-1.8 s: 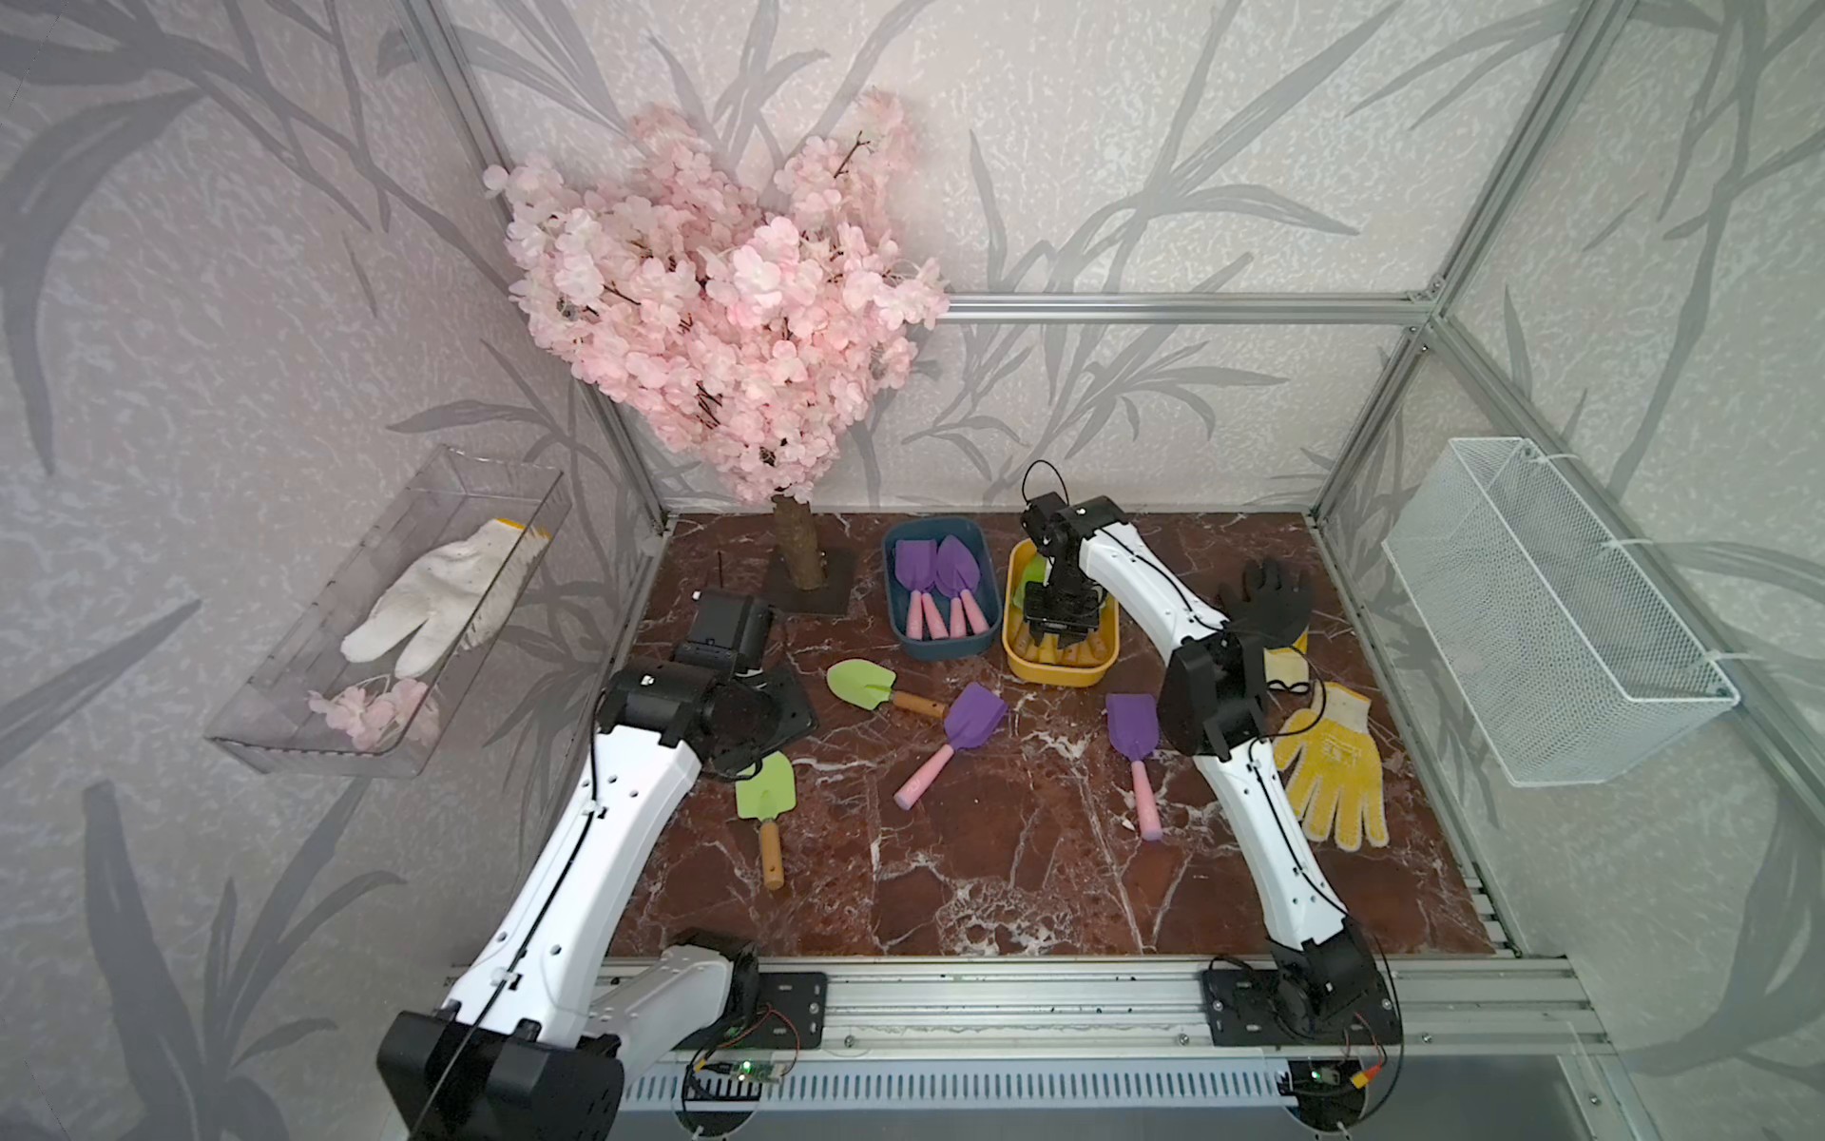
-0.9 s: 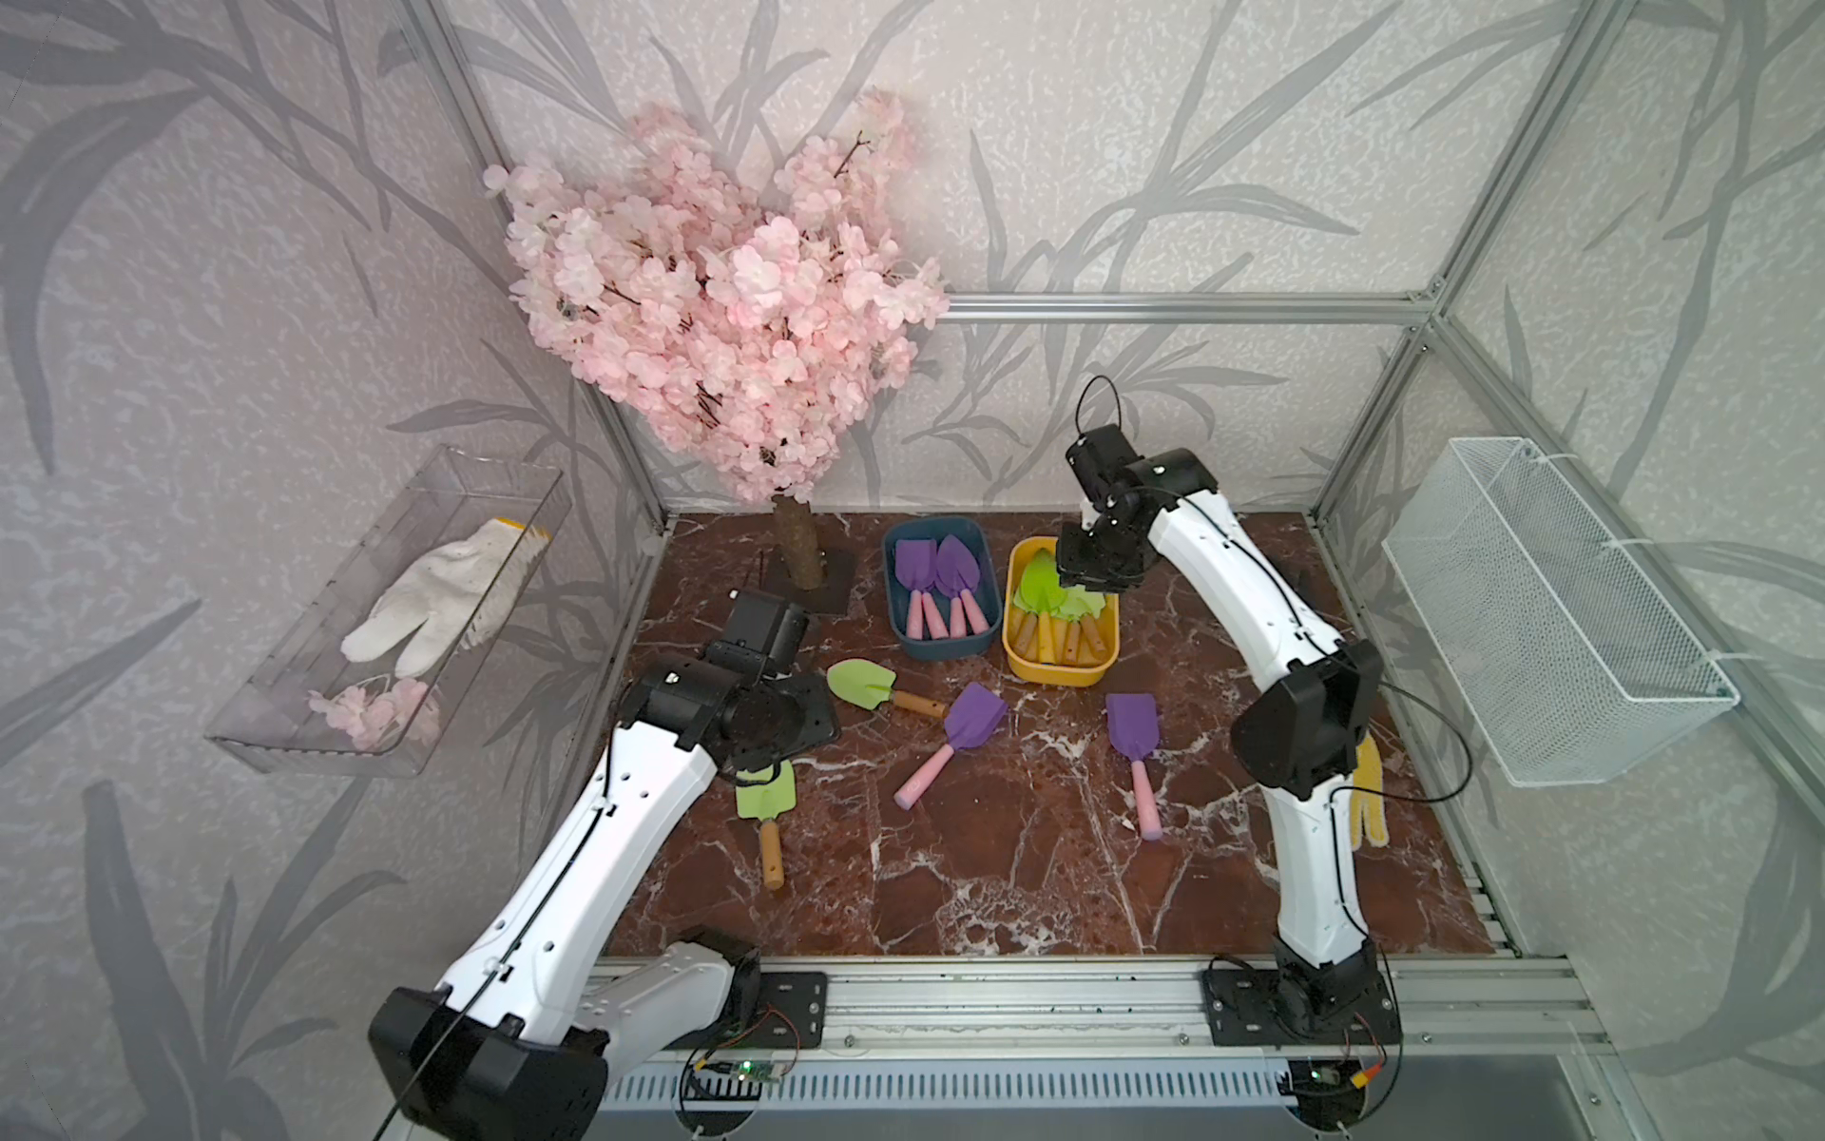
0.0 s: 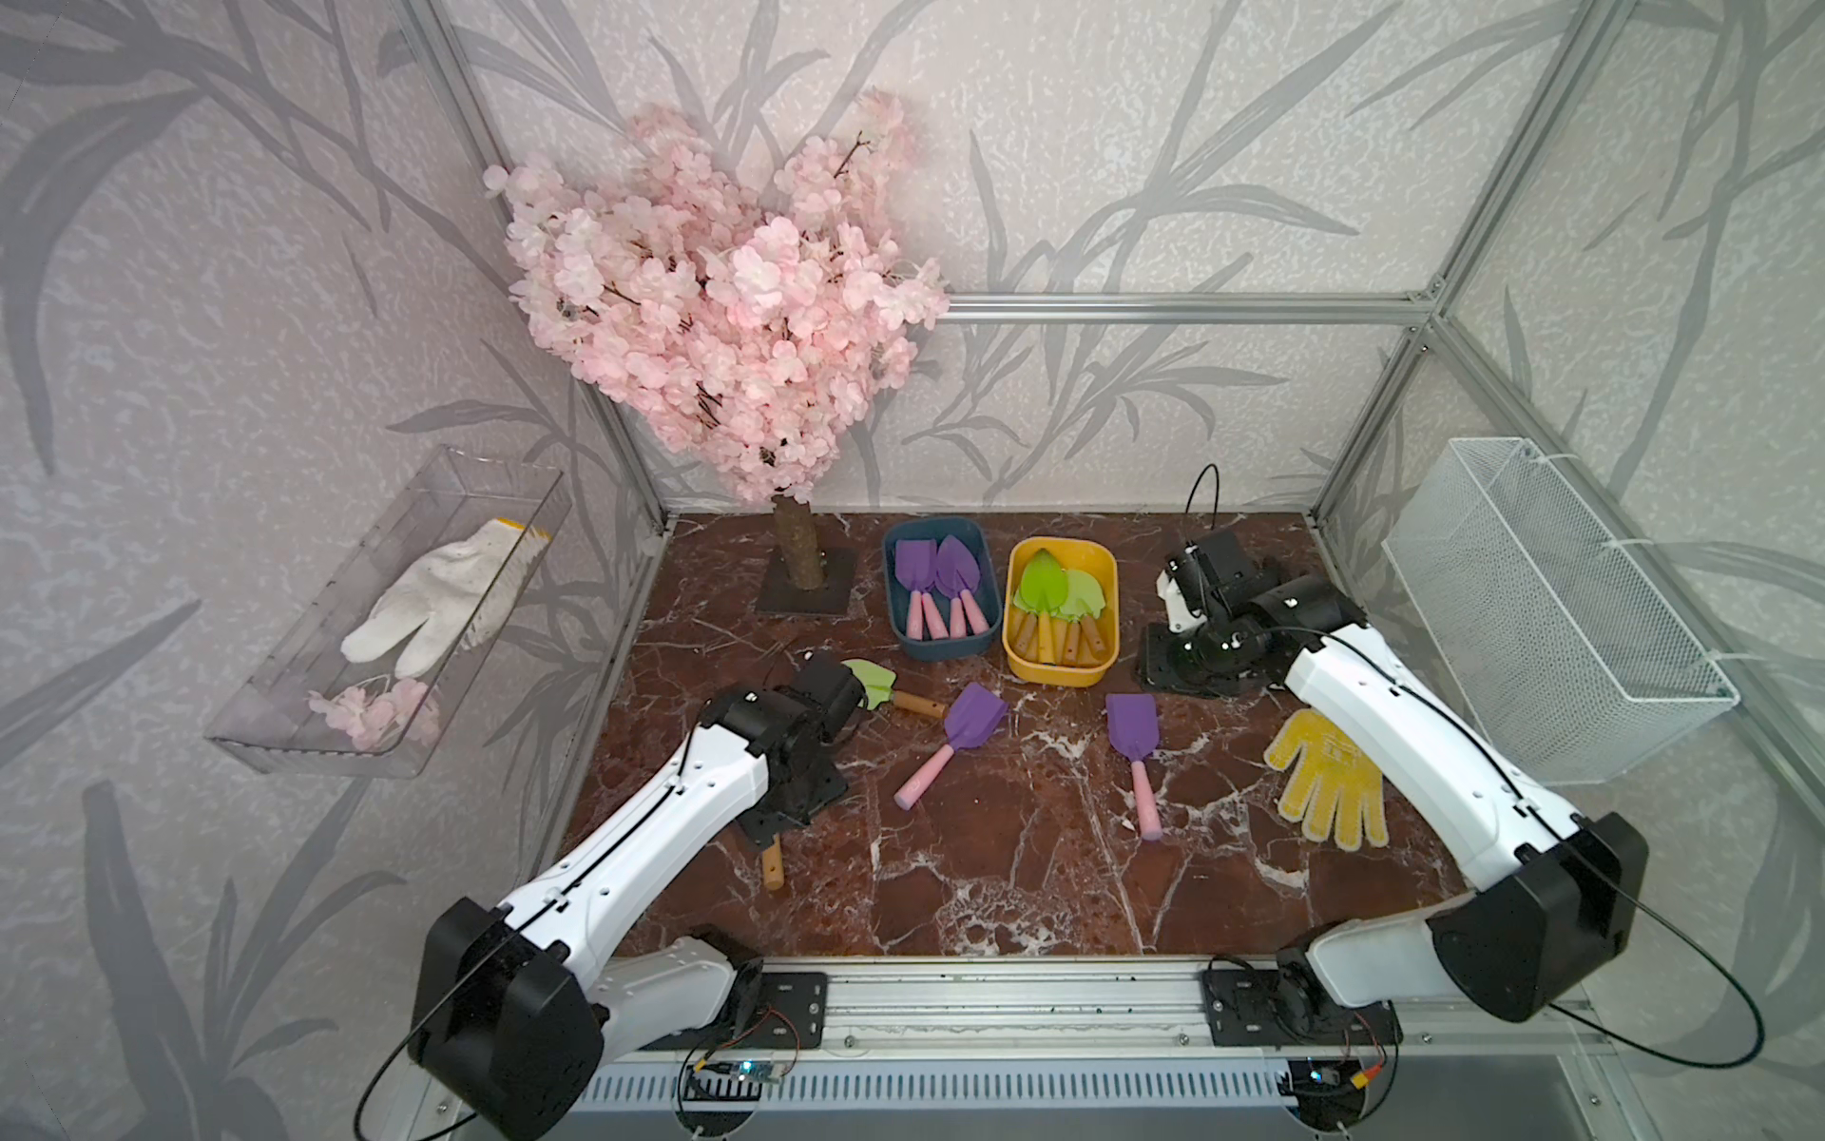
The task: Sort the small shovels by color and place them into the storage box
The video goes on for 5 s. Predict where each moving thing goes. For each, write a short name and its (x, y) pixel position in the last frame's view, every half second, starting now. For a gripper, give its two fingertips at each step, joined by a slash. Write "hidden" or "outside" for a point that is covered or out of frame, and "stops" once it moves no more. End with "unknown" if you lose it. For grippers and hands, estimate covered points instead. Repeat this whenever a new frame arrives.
green shovel with wooden handle: (767, 816) (767, 816) (767, 816) (768, 816) (771, 816) (773, 814) (773, 794) (824, 729) (956, 618) (1050, 578) (1067, 598)
robot's left gripper: (768, 833)/(818, 800) (749, 874)/(797, 836) (758, 884)/(804, 849) (761, 881)/(801, 850) (766, 872)/(794, 852) (773, 869)/(792, 855) (774, 856)/(790, 844) (820, 773)/(836, 765) (946, 664)/(963, 660) (1060, 598)/(1076, 595) (1068, 634)/(1083, 632)
robot's right gripper: (1133, 673)/(1162, 677) (1136, 681)/(1167, 686) (1137, 681)/(1167, 686) (1137, 681)/(1168, 686) (1137, 681)/(1168, 686) (1135, 682)/(1165, 687) (1133, 682)/(1164, 687) (1136, 681)/(1167, 686) (1163, 677)/(1194, 683) (1181, 699)/(1213, 706) (1186, 730)/(1219, 737)

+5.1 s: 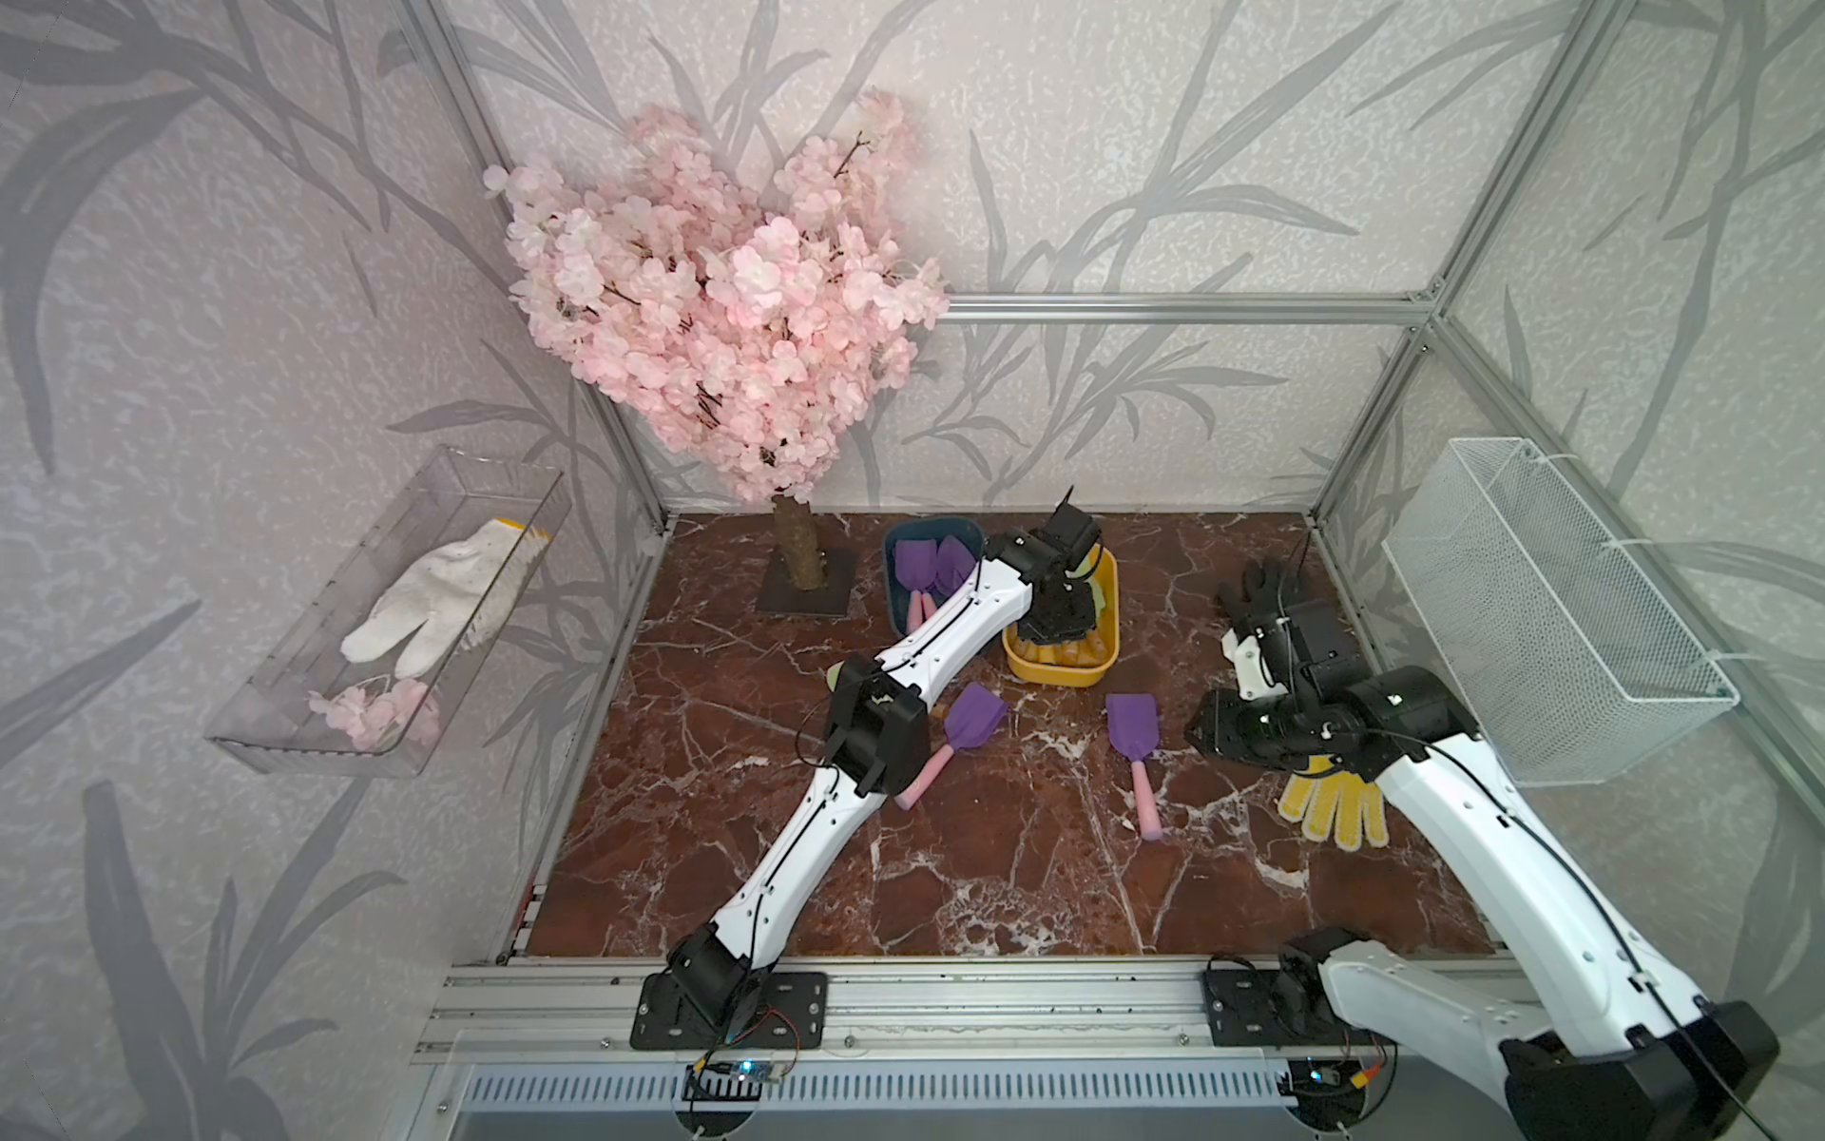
robot's left gripper: (1068, 637)/(1082, 635) (1064, 638)/(1078, 635) (1061, 640)/(1075, 637) (1060, 648)/(1074, 645) (1060, 648)/(1074, 646) (1059, 647)/(1073, 645) (1057, 647)/(1074, 644) (1053, 648)/(1077, 643) (1050, 636)/(1079, 630) (1043, 581)/(1081, 574) (967, 579)/(1013, 574)

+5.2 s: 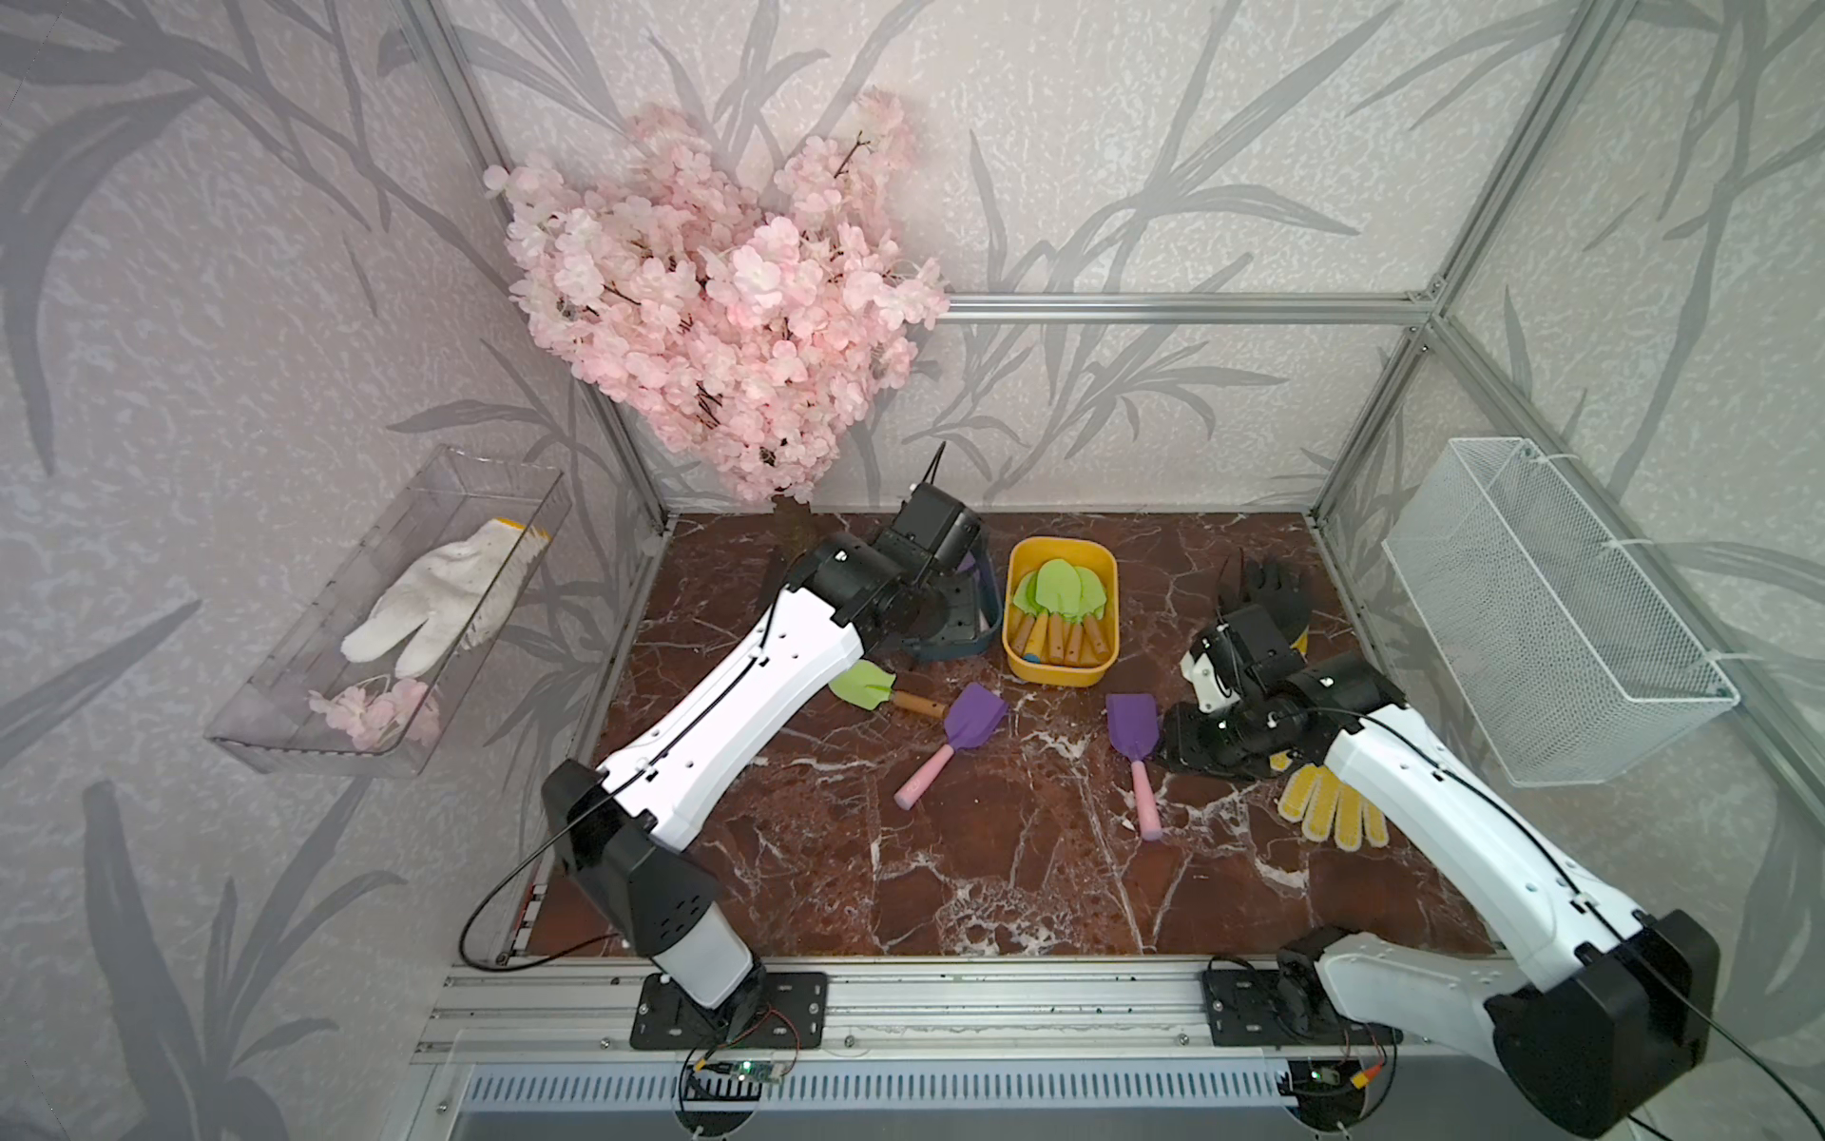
purple square shovel with pink handle: (1135, 759) (1135, 759) (1136, 759) (1141, 759) (1146, 759) (1155, 676) (1141, 551) (1051, 528) (961, 505) (953, 552) (948, 579)
robot's left gripper: (919, 622)/(968, 617) (827, 703)/(881, 691) (794, 729)/(850, 714) (783, 739)/(839, 722) (784, 739)/(839, 722) (789, 736)/(843, 718) (789, 736)/(843, 717) (780, 739)/(834, 720) (776, 743)/(830, 722) (774, 755)/(828, 735) (778, 757)/(831, 737)
robot's right gripper: (1154, 758)/(1188, 764) (1136, 803)/(1177, 811) (1128, 816)/(1167, 822) (1127, 811)/(1159, 816) (1144, 808)/(1163, 811) (1152, 735)/(1173, 736) (1129, 618)/(1149, 619) (1030, 530)/(1049, 529) (961, 563)/(979, 561) (925, 584)/(942, 585) (927, 613)/(944, 615)

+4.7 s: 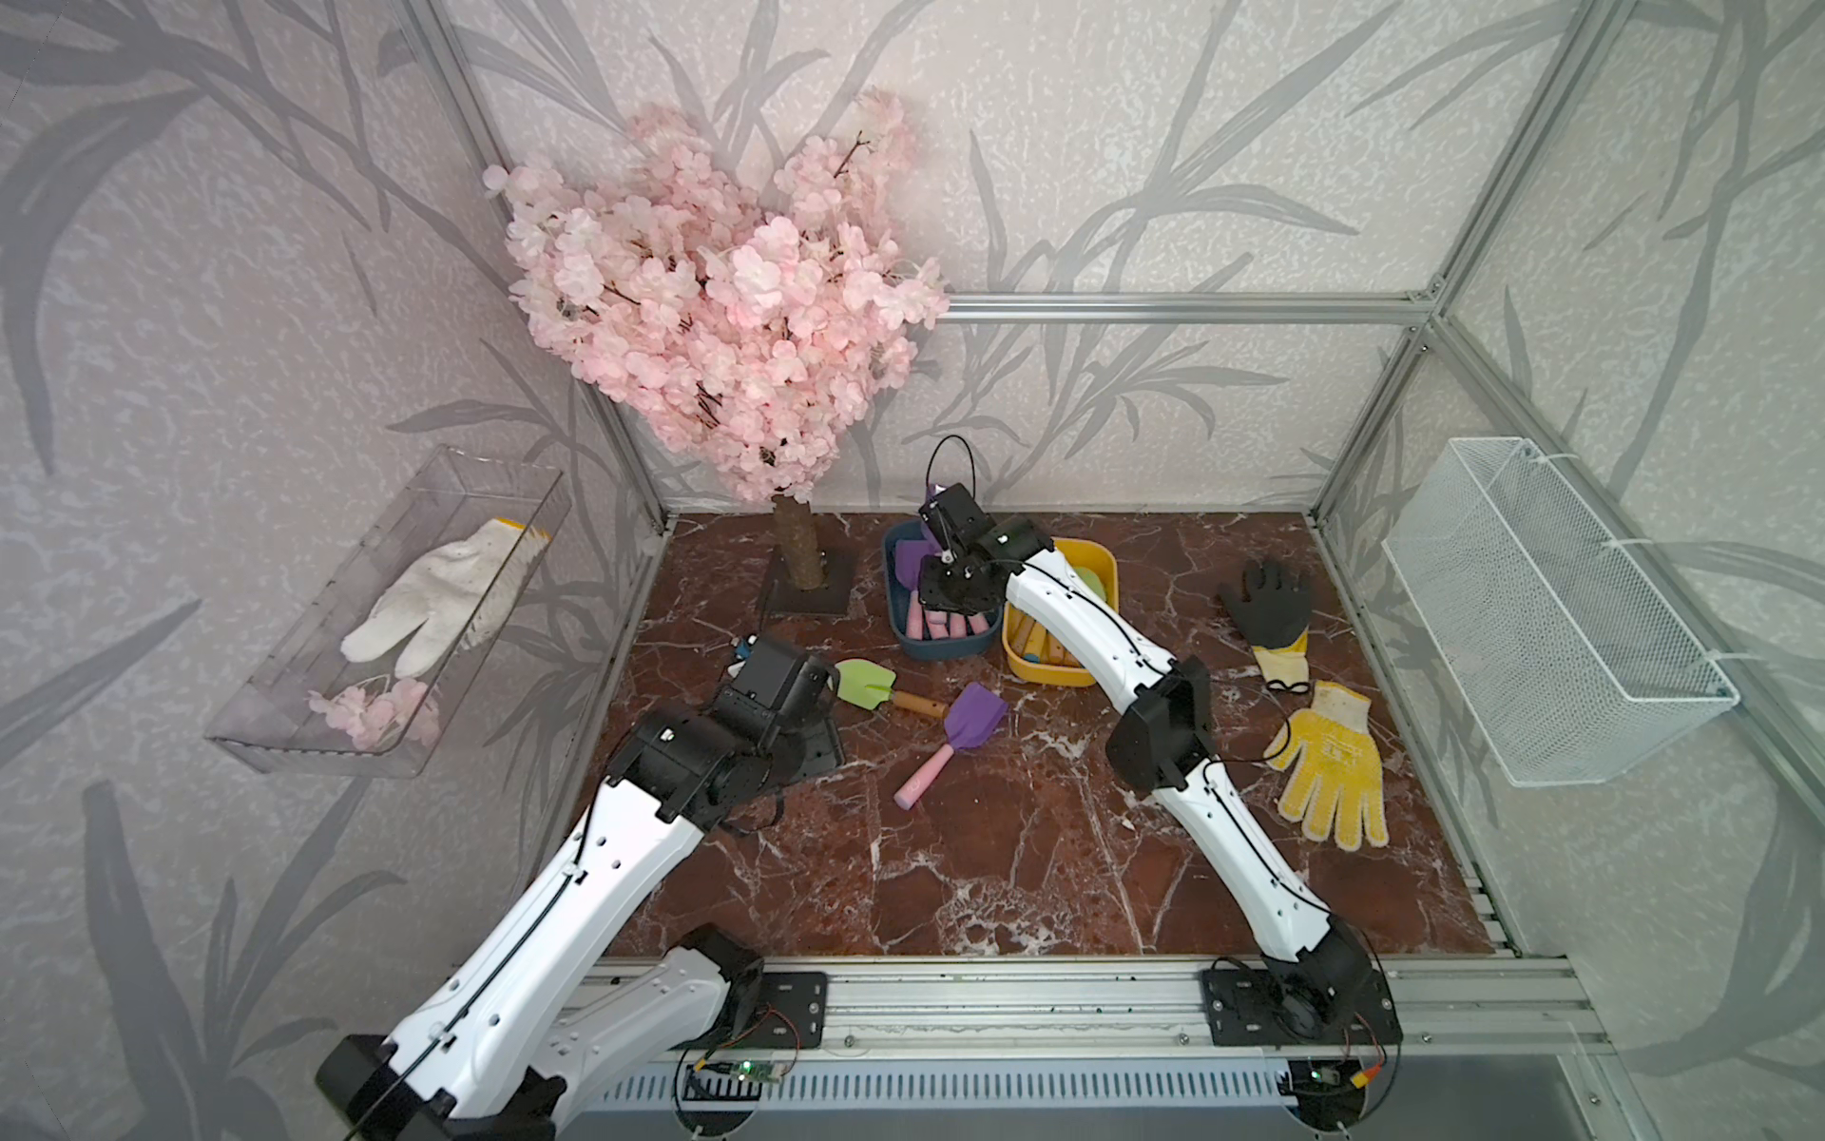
robot's left gripper: (776, 756)/(829, 735) (780, 757)/(834, 736) (784, 757)/(837, 736) (788, 757)/(840, 736) (789, 757)/(842, 737) (790, 759)/(842, 738) (789, 761)/(842, 741) (789, 762)/(841, 741) (788, 764)/(840, 743) (818, 766)/(868, 752) (861, 780)/(915, 776)
robot's right gripper: (925, 598)/(941, 600) (932, 615)/(948, 617) (939, 621)/(956, 622) (942, 626)/(958, 626) (941, 626)/(958, 626) (941, 626)/(958, 626) (940, 626)/(959, 626) (940, 626)/(959, 626) (943, 575)/(967, 575) (1023, 567)/(1053, 563) (1129, 688)/(1159, 687)

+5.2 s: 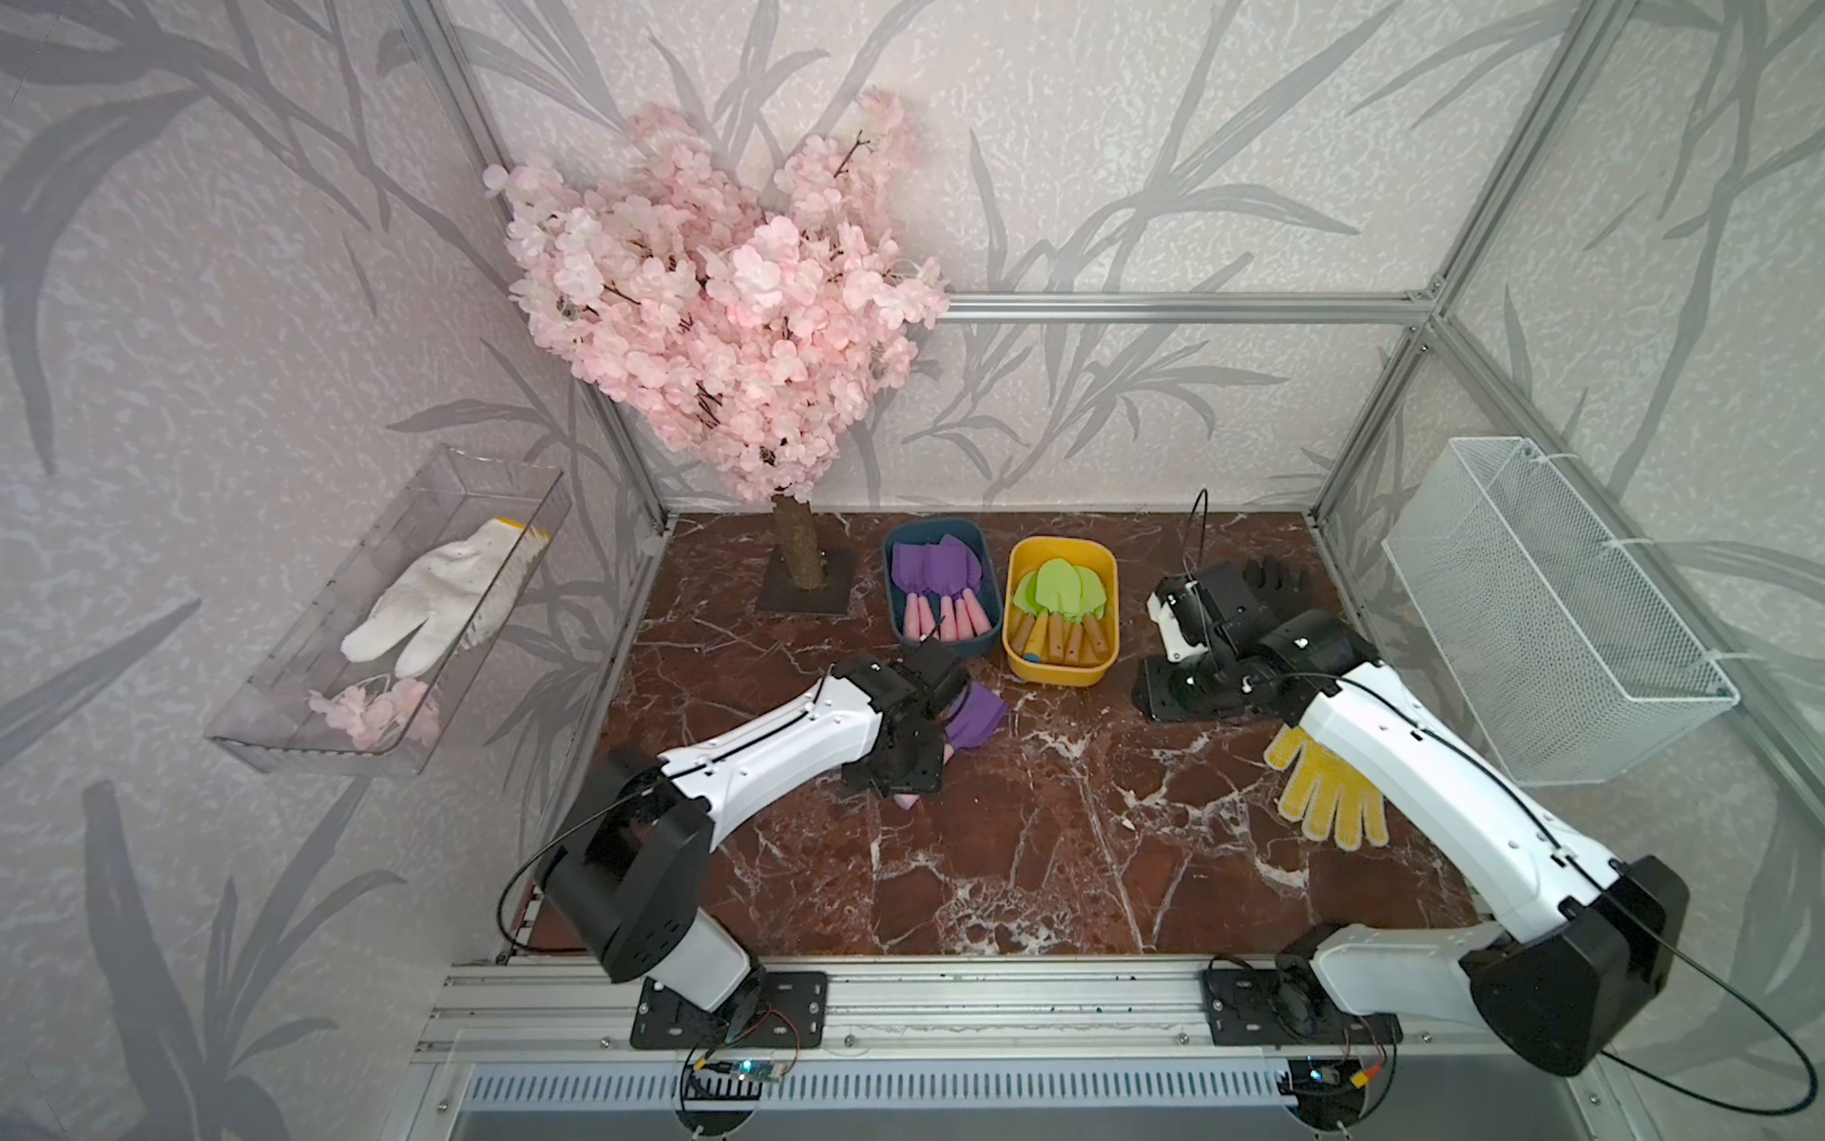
purple pointed shovel with pink handle: (955, 739) (955, 739) (955, 739) (955, 739) (955, 741) (955, 742) (972, 745) (995, 753) (982, 681) hidden hidden
robot's left gripper: (870, 782)/(924, 785) (890, 766)/(938, 785) (897, 771)/(939, 794) (905, 781)/(935, 798) (910, 786)/(933, 799) (917, 786)/(932, 796) (934, 774)/(948, 783) (955, 797)/(968, 806) (958, 734)/(976, 739) (945, 624)/(962, 622) (939, 599)/(954, 596)

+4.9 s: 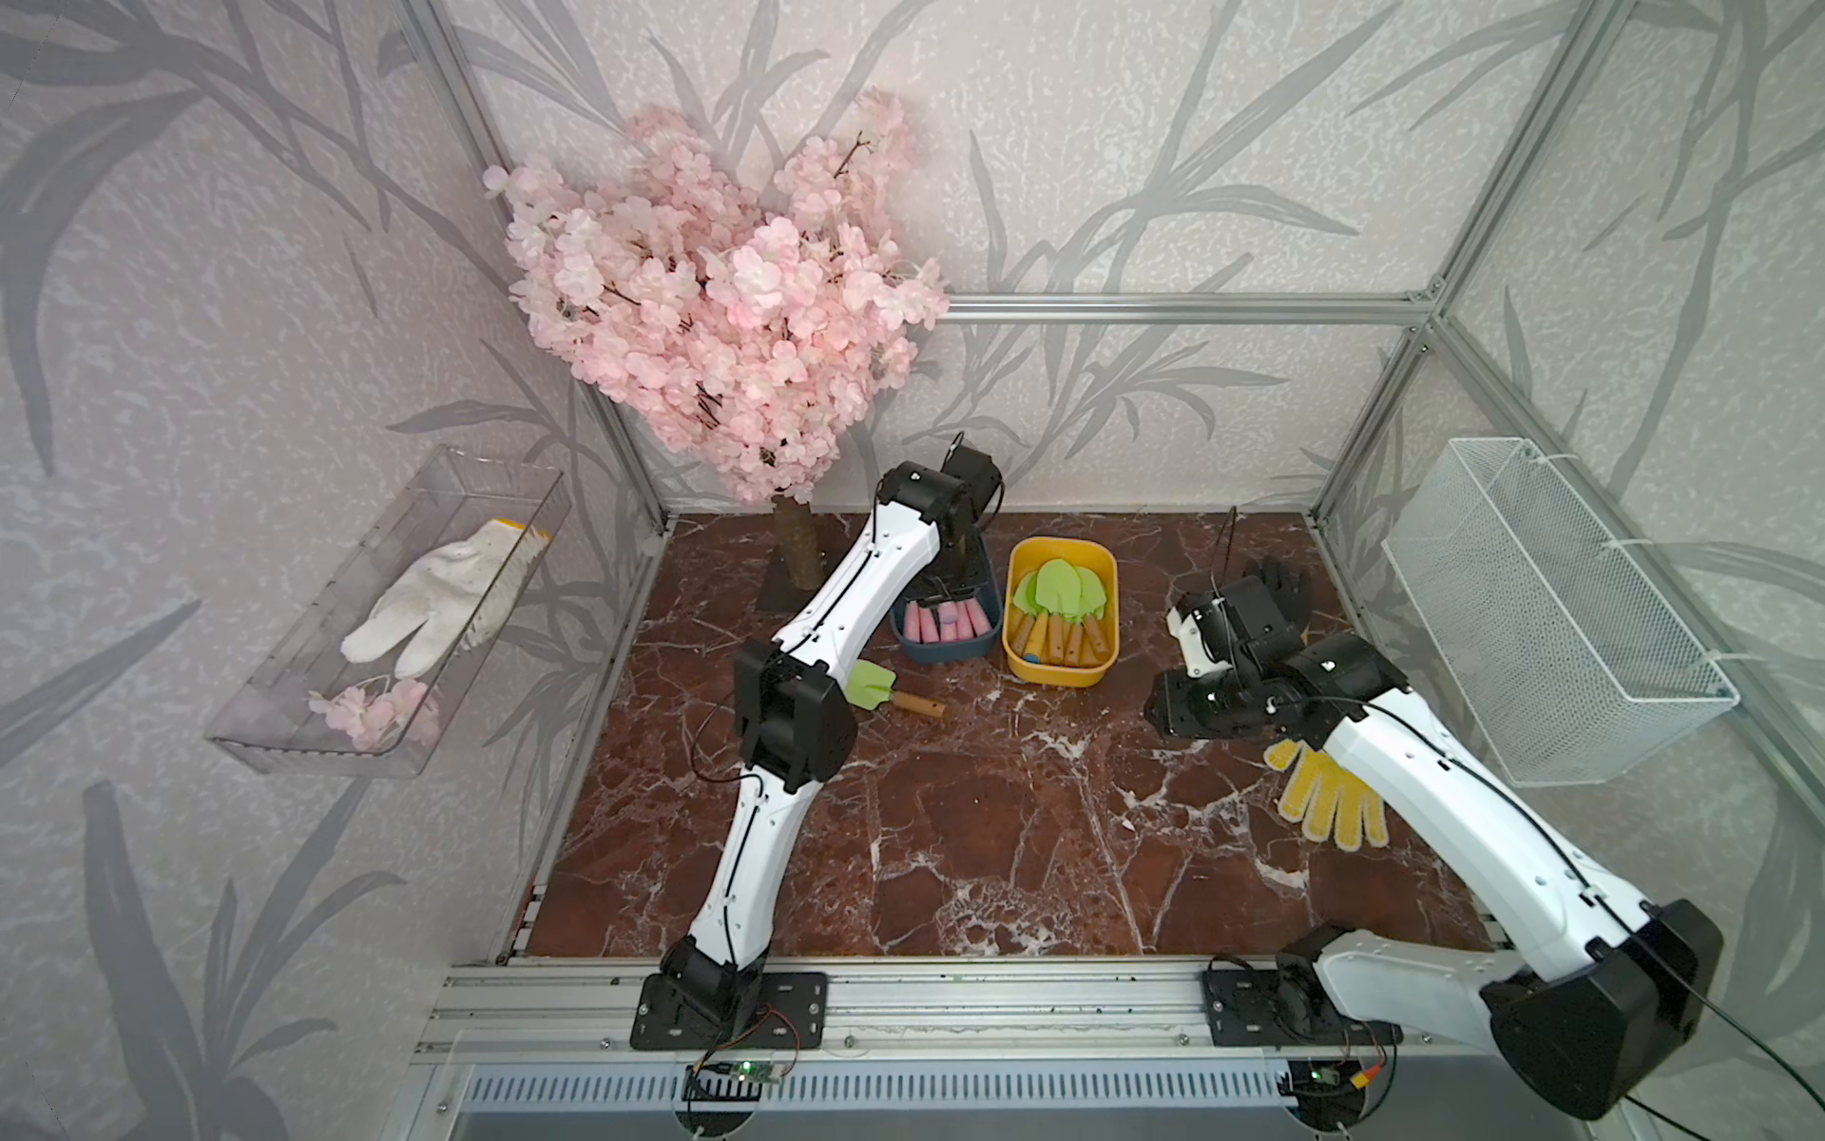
robot's left gripper: (940, 601)/(955, 598) (938, 611)/(952, 608) (942, 622)/(956, 619) (934, 620)/(949, 617) (936, 622)/(949, 619) (931, 625)/(944, 621) (924, 634)/(938, 631) (920, 636)/(939, 632) stops

